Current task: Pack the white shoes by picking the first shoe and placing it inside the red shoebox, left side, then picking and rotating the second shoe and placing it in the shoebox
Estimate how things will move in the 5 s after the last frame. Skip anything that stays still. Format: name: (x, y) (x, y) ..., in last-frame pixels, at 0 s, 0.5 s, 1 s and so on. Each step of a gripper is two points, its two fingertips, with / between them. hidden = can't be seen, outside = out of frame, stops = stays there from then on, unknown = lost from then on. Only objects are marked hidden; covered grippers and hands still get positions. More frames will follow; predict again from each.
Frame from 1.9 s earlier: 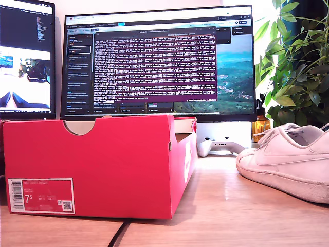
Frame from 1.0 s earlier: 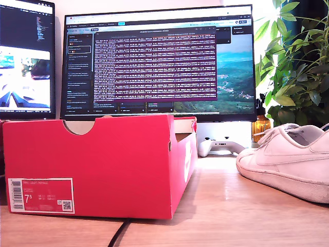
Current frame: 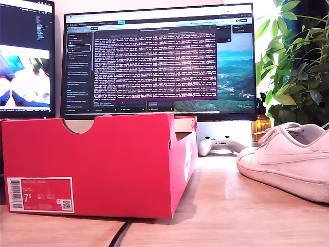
white sneaker: (292, 164) (292, 164) (292, 164) (290, 162) (291, 163) (292, 164) (286, 156) (211, 91) (167, 71) (114, 111) (100, 131)
red shoebox: (100, 166) (99, 165) (97, 165) (96, 165) (96, 165) (96, 165) (94, 164) (93, 155) stops
right gripper: outside outside (299, 106)/(315, 105) (290, 149)/(308, 144) (288, 160)/(301, 152) (289, 163)/(301, 154) (265, 157)/(277, 151) (186, 91)/(198, 93) (139, 62)/(151, 68) (86, 96)/(103, 103) (64, 106)/(92, 114)

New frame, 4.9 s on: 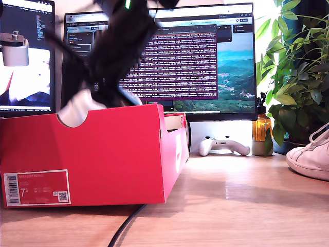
white sneaker: (100, 129) (98, 139) (96, 149) (95, 153) stops
white sneaker: (324, 155) (324, 155) (324, 155) (324, 155) (324, 155) (324, 155) (324, 155) (324, 155) (324, 155) (323, 156) (312, 146)
right gripper: (64, 109)/(94, 116) (62, 95)/(87, 104) (60, 82)/(81, 93) (117, 82)/(138, 88) (197, 94)/(219, 94) (233, 105)/(251, 105) outside outside outside outside outside

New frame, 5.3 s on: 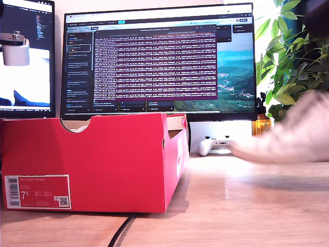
white sneaker: (302, 134) (284, 76) (194, 21) (152, 56) (145, 77) (143, 96) (142, 113) (146, 126) (142, 141) (139, 152) (139, 153)
right gripper: outside (319, 62)/(326, 64) (214, 17)/(221, 20) (174, 52)/(181, 55) (164, 72)/(170, 75) (158, 90)/(164, 93) (155, 107)/(161, 109) (159, 121)/(166, 123) (151, 133)/(158, 135) (156, 140)/(164, 142) (159, 111)/(164, 110)

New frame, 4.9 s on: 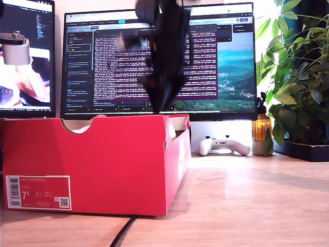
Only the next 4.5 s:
right gripper: (155, 114)/(160, 113) (173, 98)/(179, 97) (196, 87)/(201, 86) (222, 73)/(225, 73) (255, 55)/(258, 55) (288, 78)/(291, 78) (312, 89)/(315, 89) outside outside outside

